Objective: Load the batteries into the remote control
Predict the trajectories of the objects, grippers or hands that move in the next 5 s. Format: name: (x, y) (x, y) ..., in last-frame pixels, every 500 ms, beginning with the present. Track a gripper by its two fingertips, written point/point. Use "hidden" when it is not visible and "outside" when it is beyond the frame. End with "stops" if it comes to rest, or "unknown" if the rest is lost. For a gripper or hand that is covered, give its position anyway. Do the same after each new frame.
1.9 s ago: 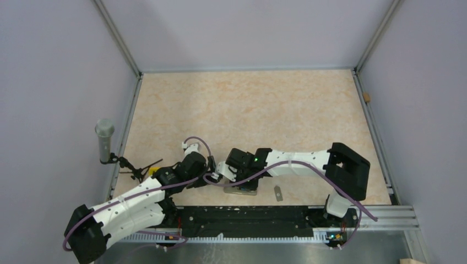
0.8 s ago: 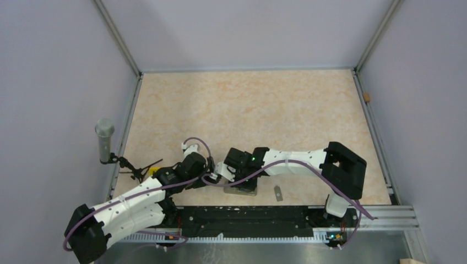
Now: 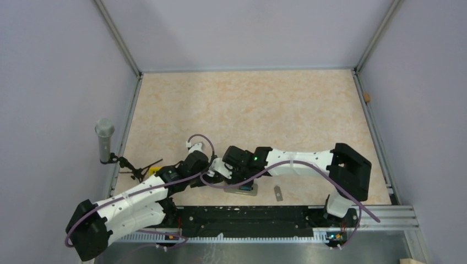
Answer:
robot's left gripper: (206, 180)/(224, 177) (210, 179)/(228, 175) (210, 177)/(227, 173) (209, 178)/(226, 173) (209, 179)/(226, 174) (209, 179)/(226, 174) (209, 179)/(226, 174) (211, 182)/(229, 178) (218, 189)/(234, 185) (226, 191)/(239, 186) (228, 189)/(237, 185)
robot's right gripper: (241, 187)/(241, 183) (247, 185)/(248, 182) (246, 182)/(248, 176) (244, 184)/(246, 177) (243, 184)/(245, 177) (243, 185)/(245, 179) (243, 182)/(245, 175) (244, 173)/(247, 167) (250, 174)/(254, 171) (252, 178)/(255, 175) (252, 178)/(255, 176)

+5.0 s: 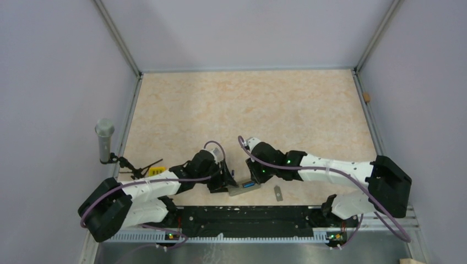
robot's right gripper: (252, 179)/(254, 177) (252, 180)/(254, 179) (253, 181)/(255, 180) (254, 182)/(255, 181) (254, 183)/(255, 182) (254, 185)/(254, 185) (250, 186)/(250, 186) stops

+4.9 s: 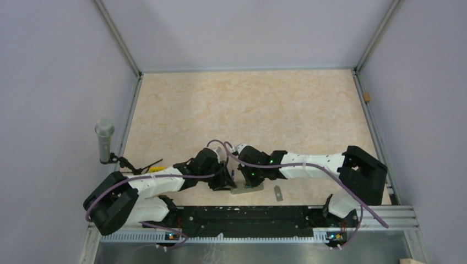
blue battery: (251, 186) (251, 186) (251, 186) (251, 186) (251, 188) (248, 190) (243, 191) (238, 187) stops
robot's left gripper: (231, 188)/(236, 186) (225, 188)/(233, 185) (231, 198)/(234, 197) (234, 199)/(235, 199) (237, 190)/(238, 189) (235, 182)/(237, 182) (234, 177)/(236, 176) (225, 177)/(228, 177) (213, 180)/(217, 179) stops
robot's right gripper: (247, 184)/(248, 184) (251, 173)/(252, 172) (254, 166)/(254, 166) (258, 174)/(258, 174) (258, 185)/(259, 185) (257, 193)/(257, 193) (252, 196)/(252, 196) (243, 194)/(243, 193) (236, 182)/(239, 179) (227, 173)/(234, 167) (228, 167)/(233, 160)

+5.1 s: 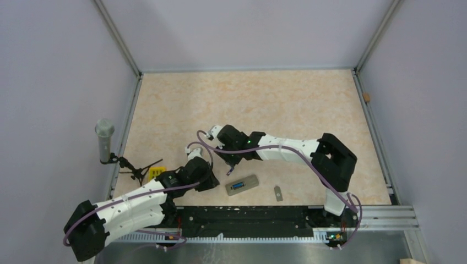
robot's left gripper: (212, 184)/(218, 182) (213, 183)/(219, 182) (214, 184)/(220, 183) (214, 185)/(220, 183) (212, 185)/(222, 182) (209, 184)/(221, 180) (209, 184)/(220, 181) (209, 184)/(220, 181) (213, 184)/(224, 181) (217, 184)/(227, 181) (218, 184)/(228, 181)
robot's right gripper: (227, 163)/(231, 158) (229, 163)/(229, 163) (231, 168)/(231, 168) (234, 167)/(235, 166) (230, 171)/(234, 163) (229, 176)/(232, 169) (232, 176)/(234, 171) (232, 173)/(232, 173) (240, 168)/(240, 168) (247, 180)/(247, 180) (244, 183)/(244, 182)

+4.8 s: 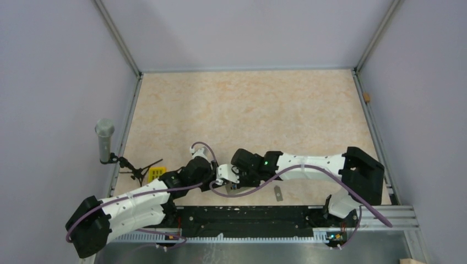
robot's left gripper: (217, 184)/(228, 181) (217, 184)/(228, 181) (217, 184)/(228, 180) (217, 184)/(228, 180) (217, 185)/(228, 182) (221, 192)/(229, 190) (226, 192)/(231, 191) stops
robot's right gripper: (246, 183)/(246, 183) (243, 184)/(243, 184) (241, 187)/(241, 186) (242, 188)/(241, 184) (240, 178)/(240, 174) (247, 175)/(249, 172) (249, 175)/(250, 174) (242, 183)/(243, 182) stops

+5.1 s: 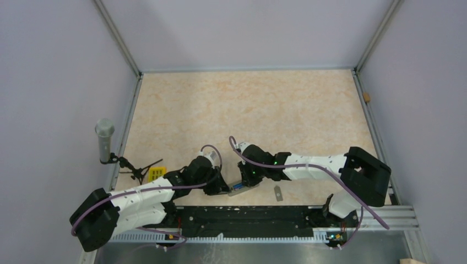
robot's left gripper: (227, 191)/(230, 190) (227, 191)/(230, 190) (227, 191)/(230, 190) (227, 190)/(230, 190) (227, 190)/(230, 189) (224, 182)/(232, 181) (223, 180)/(232, 179) (229, 179)/(233, 178) (230, 184)/(231, 183) (230, 186)/(234, 185) (225, 186)/(233, 186)
robot's right gripper: (242, 184)/(243, 184) (242, 185)/(242, 184) (232, 188)/(233, 188) (233, 187)/(234, 187) (246, 178)/(248, 177) (256, 181)/(261, 178) (260, 193)/(264, 190) (256, 188)/(258, 188) (250, 178)/(251, 178) (251, 170)/(254, 169) (266, 171)/(273, 168)

